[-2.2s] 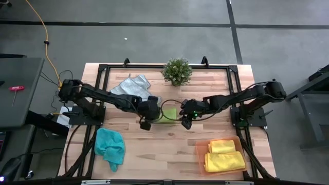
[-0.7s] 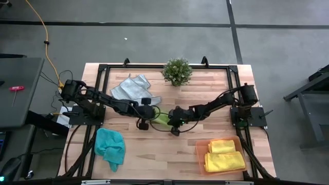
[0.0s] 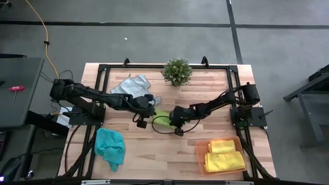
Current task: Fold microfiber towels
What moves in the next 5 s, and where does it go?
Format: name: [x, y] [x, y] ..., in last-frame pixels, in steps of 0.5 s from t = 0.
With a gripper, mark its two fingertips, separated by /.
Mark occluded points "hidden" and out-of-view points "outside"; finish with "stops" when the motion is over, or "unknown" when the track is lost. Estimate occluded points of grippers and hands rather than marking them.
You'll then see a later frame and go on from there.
robot's left gripper: [156, 114]/[156, 114] [157, 122]/[157, 122] [155, 119]/[155, 119] [158, 116]/[158, 116] [158, 124]/[158, 124] [157, 124]/[157, 124] [158, 124]/[158, 124] [158, 123]/[158, 123] [159, 121]/[159, 121] [161, 115]/[161, 115] [153, 102]/[153, 102]
robot's right gripper: [170, 125]/[170, 125] [171, 128]/[171, 128] [172, 128]/[172, 128] [173, 127]/[173, 127] [174, 128]/[174, 128] [181, 125]/[181, 125] [174, 127]/[174, 127] [179, 128]/[179, 128] [190, 124]/[190, 124] [190, 115]/[190, 115] [182, 116]/[185, 116]

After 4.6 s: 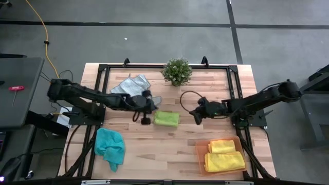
green towel: [167, 119] [167, 119] [166, 119] [168, 121] [176, 138] [188, 150] [197, 149] [205, 146] [215, 146] [218, 146] [221, 146]
robot's left gripper: [159, 109]/[159, 109] [152, 104]/[152, 104] [148, 105]/[148, 105] [142, 103]/[142, 103] [142, 101]/[142, 101] stops
robot's right gripper: [189, 113]/[189, 113] [180, 119]/[184, 119] [170, 120]/[177, 120] [175, 119]/[176, 119] [185, 141]/[185, 141] [195, 149]/[195, 149] [207, 148]/[207, 148] [217, 145]/[217, 145] [227, 145]/[227, 145] [237, 147]/[237, 147] [235, 146]/[238, 146]

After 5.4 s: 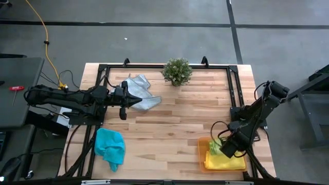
grey towel: [135, 92] [135, 92] [135, 92] [135, 92] [135, 92] [143, 97] [154, 104] [156, 105] [156, 105] [156, 105] [159, 102]
robot's left gripper: [142, 99]/[142, 99] [143, 100]/[143, 100] [148, 103]/[148, 104] [144, 94]/[145, 98] [144, 95]/[145, 100] [144, 95]/[144, 100] [139, 111]/[140, 115] [134, 107]/[134, 111] [132, 104]/[132, 108] [133, 105]/[133, 106] [136, 97]/[136, 97]
robot's right gripper: [236, 142]/[243, 140] [191, 135]/[195, 131] [168, 109]/[171, 104] [156, 98]/[159, 94] [156, 102]/[160, 99] [170, 111]/[170, 111] [179, 121]/[179, 121] [178, 125]/[178, 125] [177, 126]/[177, 126] [178, 125]/[178, 125] [184, 103]/[184, 103]

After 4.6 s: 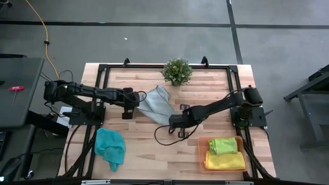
grey towel: [156, 105] [160, 101] [163, 88] [164, 91] [158, 113] [159, 112] [161, 99] [163, 90] [164, 102] [164, 107] [165, 111]
robot's left gripper: [133, 105]/[133, 105] [134, 94]/[134, 94] [126, 72]/[126, 72] [121, 80]/[121, 80] [127, 127]/[127, 127] [126, 137]/[126, 137] [133, 88]/[133, 88] [121, 84]/[121, 84] [130, 127]/[130, 127] [133, 124]/[133, 124] [136, 109]/[136, 109]
robot's right gripper: [180, 122]/[180, 122] [184, 98]/[184, 98] [196, 79]/[196, 79] [195, 84]/[195, 84] [188, 122]/[188, 122] [189, 136]/[189, 136] [199, 84]/[199, 84] [196, 87]/[196, 87] [190, 127]/[190, 127] [192, 118]/[192, 118] [192, 108]/[192, 108]

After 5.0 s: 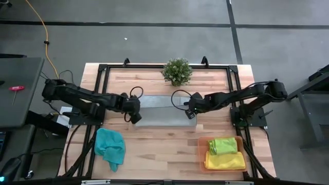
robot's left gripper: [136, 109]/[136, 109] [136, 97]/[136, 97] [136, 97]/[136, 97] [135, 93]/[135, 93] [134, 89]/[135, 92] [138, 94]/[139, 98] [140, 83]/[142, 86] [139, 90]/[141, 92] [138, 90]/[140, 93] [138, 91]/[138, 91] [134, 93]/[134, 93]
robot's right gripper: [192, 108]/[192, 108] [193, 106]/[193, 106] [193, 104]/[193, 104] [193, 103]/[193, 103] [193, 102]/[193, 102] [192, 101]/[193, 101] [193, 93]/[199, 91] stops

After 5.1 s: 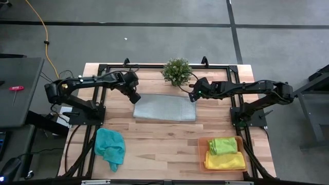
grey towel: [164, 107] [164, 108] [164, 108] [164, 108] [164, 108] [165, 108] [165, 108] [163, 109] [162, 109] [164, 110] [166, 114]
robot's left gripper: [134, 94]/[134, 94] [133, 96]/[133, 96] [134, 89]/[137, 92] [145, 102]/[147, 105] [146, 108]/[148, 112] [147, 112]/[150, 116] [148, 113]/[150, 116] [143, 113]/[145, 117] [150, 108]/[151, 112] [162, 114]/[164, 118] [165, 122]/[166, 126]
robot's right gripper: [193, 93]/[200, 90] [193, 93]/[200, 90] [194, 96]/[201, 93] [190, 102]/[195, 103] [189, 99]/[193, 101] [188, 96]/[192, 98] [189, 91]/[193, 94] [191, 93]/[195, 96] [188, 96]/[193, 99] [186, 97]/[190, 100] [185, 100]/[189, 102]

